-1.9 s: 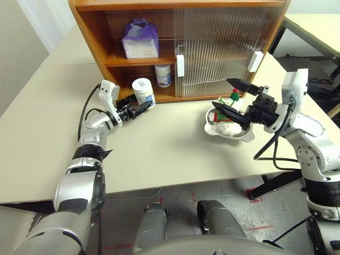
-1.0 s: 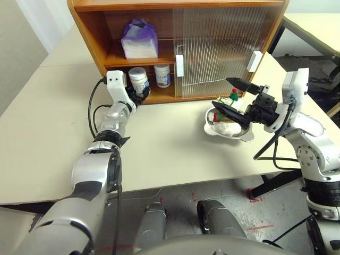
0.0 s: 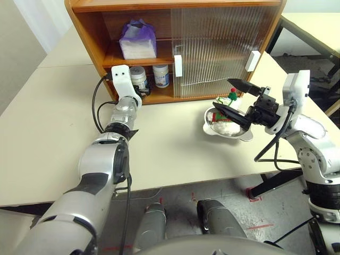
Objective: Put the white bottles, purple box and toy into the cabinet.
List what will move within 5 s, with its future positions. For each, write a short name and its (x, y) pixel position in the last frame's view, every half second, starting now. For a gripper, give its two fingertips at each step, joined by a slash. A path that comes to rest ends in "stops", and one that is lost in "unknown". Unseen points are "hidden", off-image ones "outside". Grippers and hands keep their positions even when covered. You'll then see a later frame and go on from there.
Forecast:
ribbed glass sliding door: (212, 55) (212, 55) (212, 55) (214, 55) (215, 55) (214, 55) (215, 55) (214, 55) (214, 55) (214, 55) (202, 56)
left gripper: (130, 82)/(149, 84) (128, 83)/(150, 85) (127, 86)/(150, 89) (132, 89)/(155, 91) (152, 86)/(169, 91) (190, 84)/(193, 86) (192, 67)/(195, 69) (184, 64)/(186, 65) (183, 66)/(186, 67) (185, 67)/(188, 68) (174, 61)/(177, 62)

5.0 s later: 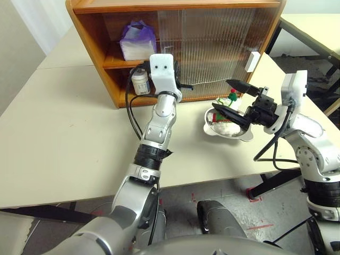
ribbed glass sliding door: (202, 56) (190, 56) (174, 56) (163, 56) (155, 56) (152, 56) (150, 56) stops
cracked ribbed glass sliding door: (221, 55) (221, 55) (223, 55) (226, 55) (228, 56) (231, 56) (230, 56) (230, 55) (230, 55) stops
white plush toy in Christmas sweater: (227, 116) (227, 116) (228, 116) (230, 117) (232, 118) (234, 118) stops
steel bowl with ear handles: (228, 124) (228, 124) (230, 124) (231, 125) (233, 125) (235, 126) stops
left gripper: (174, 61)/(177, 62) (163, 63)/(165, 64) (147, 65)/(149, 66) (136, 66)/(139, 67) (131, 66)/(134, 67) (148, 68)/(154, 71) (178, 64)/(194, 79) (181, 73)/(196, 92) (174, 81)/(186, 100) (174, 83)/(186, 103) (174, 83)/(185, 103)
right gripper: (225, 80)/(211, 103) (225, 81)/(211, 103) (222, 81)/(209, 104) (220, 80)/(208, 103) (219, 80)/(207, 103) (218, 80)/(206, 103) (219, 80)/(207, 103) (240, 76)/(225, 94) (272, 70)/(253, 79) (271, 68)/(269, 70) (275, 64)/(273, 66)

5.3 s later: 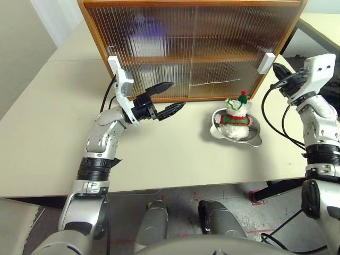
ribbed glass sliding door: (149, 54) (148, 55) (148, 55) (148, 55) (147, 54) (148, 54) (151, 54) (152, 54) (149, 55) (145, 55) (142, 54)
cracked ribbed glass sliding door: (233, 54) (229, 54) (214, 54) (200, 54) (186, 54) (174, 54) (169, 54) (165, 54) (162, 55) (158, 55) (156, 54)
left gripper: (174, 83)/(186, 103) (175, 83)/(187, 102) (175, 83)/(187, 102) (175, 83)/(187, 102) (175, 83)/(188, 102) (175, 83)/(187, 102) (174, 83)/(187, 102) (175, 82)/(187, 101) (178, 83)/(189, 102) (180, 85)/(191, 104) (180, 87)/(191, 106)
right gripper: (274, 63)/(273, 65) (271, 59)/(269, 62) (255, 58)/(253, 60) (241, 60)/(239, 62) (226, 61)/(224, 63) (215, 59)/(213, 62) (215, 56)/(213, 59) (235, 54)/(231, 57) (266, 67)/(249, 73) (266, 91)/(242, 97) (253, 105)/(232, 110)

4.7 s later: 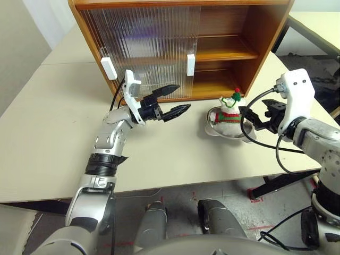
white plush toy in Christmas sweater: (229, 116) (229, 116) (231, 116) (231, 115) (237, 104) (243, 93) (246, 73) (244, 58) (244, 38) (239, 33) (234, 31)
right gripper: (262, 100)/(239, 107) (246, 108)/(227, 112) (239, 112)/(218, 114) (237, 112)/(219, 114) (243, 101)/(229, 104) (249, 91)/(238, 94) (252, 72)/(244, 74) (248, 55)/(239, 57) (249, 36)/(240, 38) (244, 32)/(236, 34) (240, 30)/(231, 32)

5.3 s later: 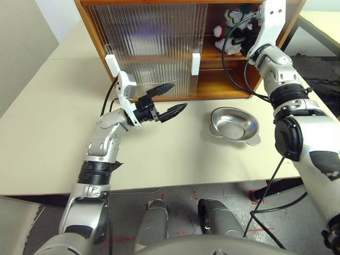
white plush toy in Christmas sweater: (234, 31) (234, 30) (234, 29) (234, 29) (233, 29) (237, 28) (243, 25) stops
right gripper: (240, 29)/(231, 32) (246, 30)/(228, 35) (254, 41)/(232, 48) (262, 61)/(242, 66) (270, 81)/(251, 85) (277, 103)/(266, 108) (281, 123)/(275, 136) (268, 128)/(262, 141) (275, 131)/(269, 145) (272, 133)/(266, 147) (263, 132)/(257, 147)

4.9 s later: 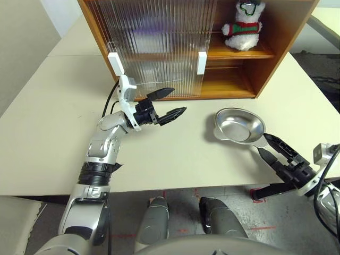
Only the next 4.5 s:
ribbed glass sliding door: (151, 50) (151, 50) (151, 50) (152, 51) (152, 52) (152, 52) (154, 52) (160, 51) stops
cracked ribbed glass sliding door: (166, 50) (166, 50) (166, 50) (166, 51) (167, 52) (167, 52) (168, 52) (174, 51) stops
white plush toy in Christmas sweater: (243, 26) (243, 26) (243, 26) (243, 27) (243, 28) (243, 28) (244, 28) (251, 28) (254, 29) (255, 29)
steel bowl with ear handles: (240, 127) (240, 127) (240, 127) (240, 126) (239, 117) (235, 97) (231, 81) (231, 76) stops
left gripper: (175, 89)/(187, 107) (175, 88)/(187, 107) (174, 88)/(186, 107) (174, 87)/(186, 106) (174, 87)/(186, 106) (175, 86)/(186, 106) (172, 87)/(185, 106) (168, 88)/(182, 107) stops
right gripper: (263, 133)/(257, 147) (262, 131)/(256, 146) (260, 132)/(255, 146) (259, 134)/(258, 142) (258, 127)/(259, 131) (253, 106)/(254, 110) (246, 89)/(246, 92) (245, 83)/(244, 87) (243, 83)/(242, 86) (242, 81)/(240, 87)

